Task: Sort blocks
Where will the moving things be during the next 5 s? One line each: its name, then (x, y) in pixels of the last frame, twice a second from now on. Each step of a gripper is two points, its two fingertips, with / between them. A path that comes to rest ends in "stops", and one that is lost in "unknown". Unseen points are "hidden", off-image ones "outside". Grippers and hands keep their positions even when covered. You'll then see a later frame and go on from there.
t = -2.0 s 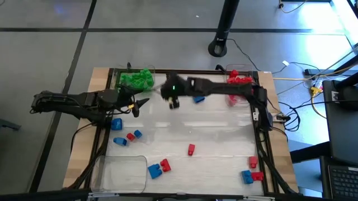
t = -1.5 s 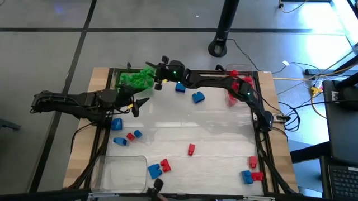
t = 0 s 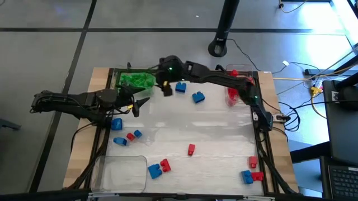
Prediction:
red block: (191, 150) (191, 150) (191, 150) (191, 150) hidden hidden hidden (205, 124) hidden hidden (234, 80)
robot's right gripper: (154, 84)/(153, 72) (189, 121)/(184, 109) (202, 150)/(195, 141) (200, 149)/(191, 143) (196, 149)/(187, 143) (195, 152)/(186, 146) (194, 151)/(190, 148) (201, 140)/(198, 136) (220, 104)/(219, 99) (236, 80)/(237, 75) (243, 79)/(245, 73)

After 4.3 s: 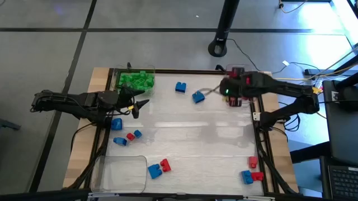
robot's right gripper: (229, 89)/(230, 83) (241, 76)/(244, 71) (241, 80)/(245, 72) (222, 91)/(225, 81) (193, 123)/(191, 111) (177, 153)/(173, 142) (167, 167)/(162, 156) (170, 168)/(165, 158) (179, 157)/(172, 148) (185, 159)/(176, 152) (184, 158)/(175, 152)

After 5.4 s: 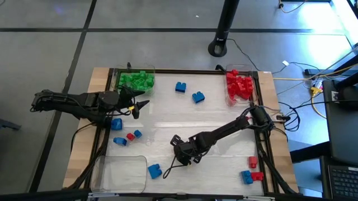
robot's right gripper: (182, 153)/(178, 150) (181, 151)/(179, 149) (185, 144)/(185, 144) (207, 111)/(207, 111) (236, 84)/(236, 84) (242, 80)/(243, 79) (241, 85)/(245, 78) (227, 112)/(228, 103) (233, 143)/(232, 133) (245, 163)/(243, 153) (255, 163)/(253, 154)

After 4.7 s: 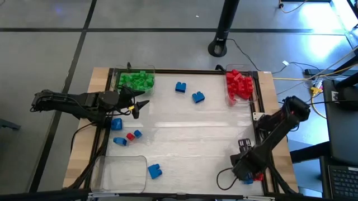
robot's right gripper: (248, 165)/(246, 155) (259, 162)/(257, 152) (248, 161)/(246, 152) (239, 162)/(237, 153) (242, 171)/(240, 162) (242, 171)/(240, 162) (241, 165)/(240, 160) (231, 165)/(229, 159) (220, 130)/(218, 125) (233, 96)/(233, 91) (241, 88)/(243, 82)

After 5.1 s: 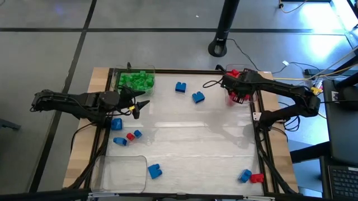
red block: (257, 178) (257, 178) (257, 178) (257, 178) hidden hidden hidden hidden hidden hidden (223, 126)
robot's right gripper: (241, 89)/(244, 81) (240, 99)/(243, 88) (233, 116)/(234, 105) (235, 153)/(234, 142) (253, 183)/(252, 170) (257, 181)/(256, 169) (258, 179)/(257, 167) (255, 175)/(255, 171) (256, 175)/(256, 172) (247, 163)/(247, 160) (228, 127)/(228, 124)

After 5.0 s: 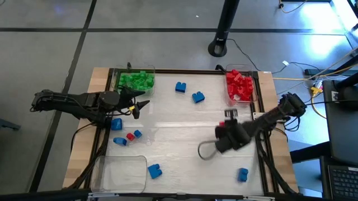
red block: (223, 126) hidden hidden hidden (230, 77) stops
robot's left gripper: (145, 93)/(150, 101) (145, 93)/(150, 101) (145, 93)/(149, 101) (145, 93)/(149, 101) (150, 94)/(153, 103) (162, 92)/(165, 102) (162, 98)/(166, 109) (135, 118)/(140, 126) (129, 127)/(133, 135) (127, 132)/(131, 138) (128, 136)/(131, 140)
robot's right gripper: (228, 127)/(228, 124) (233, 90)/(233, 87) (239, 79)/(240, 76) (238, 84)/(242, 75) (207, 109)/(208, 98) (198, 135)/(195, 125) (207, 152)/(202, 143) (204, 145)/(201, 136) stops

